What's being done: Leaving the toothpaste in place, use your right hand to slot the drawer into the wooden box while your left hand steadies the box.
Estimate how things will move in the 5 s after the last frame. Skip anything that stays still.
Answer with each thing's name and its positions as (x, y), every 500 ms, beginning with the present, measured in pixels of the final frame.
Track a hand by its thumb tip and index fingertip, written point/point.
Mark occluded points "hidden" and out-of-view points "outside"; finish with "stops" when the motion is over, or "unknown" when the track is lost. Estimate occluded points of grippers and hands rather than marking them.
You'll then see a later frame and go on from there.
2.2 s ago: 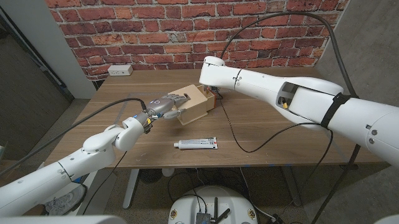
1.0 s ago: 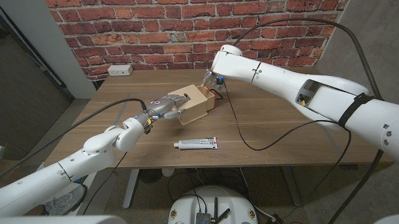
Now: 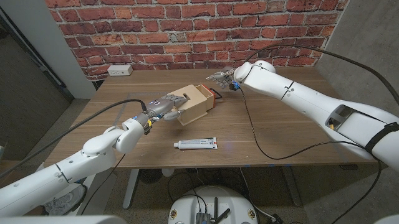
wooden drawer with orange front and black handle: (200, 100) (200, 100) (200, 100) (200, 100) (200, 100) (198, 101) (196, 102) (194, 102) (192, 103) stops
right robot hand: (206, 78)/(213, 75) (208, 77)/(216, 77) (211, 75)/(214, 78) (212, 73)/(213, 78) (209, 75)/(209, 80) (206, 74)/(205, 81) (204, 74)/(203, 81) (203, 74)/(202, 82) (202, 74)/(200, 82) stops

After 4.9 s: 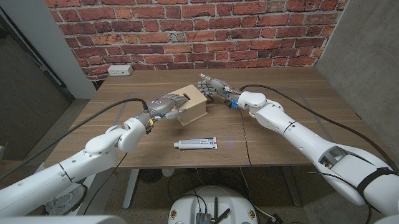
left robot hand: (186, 110)/(188, 100) (186, 109)/(188, 100) (185, 110)/(188, 100) (185, 111)/(188, 101) (186, 111)/(188, 101) (186, 111)/(188, 101) (185, 108)/(186, 98) (184, 105)/(185, 95) (183, 101)/(182, 92) (179, 96)/(178, 87) (175, 91)/(174, 82)
right robot hand: (201, 75)/(198, 83) (201, 74)/(198, 82) (199, 75)/(196, 83) (202, 74)/(198, 81) (204, 72)/(201, 79) (206, 70)/(203, 77) (209, 69)/(206, 76) (212, 68)/(209, 75) (216, 67)/(213, 74) (223, 66)/(220, 73) (230, 65)/(226, 71)

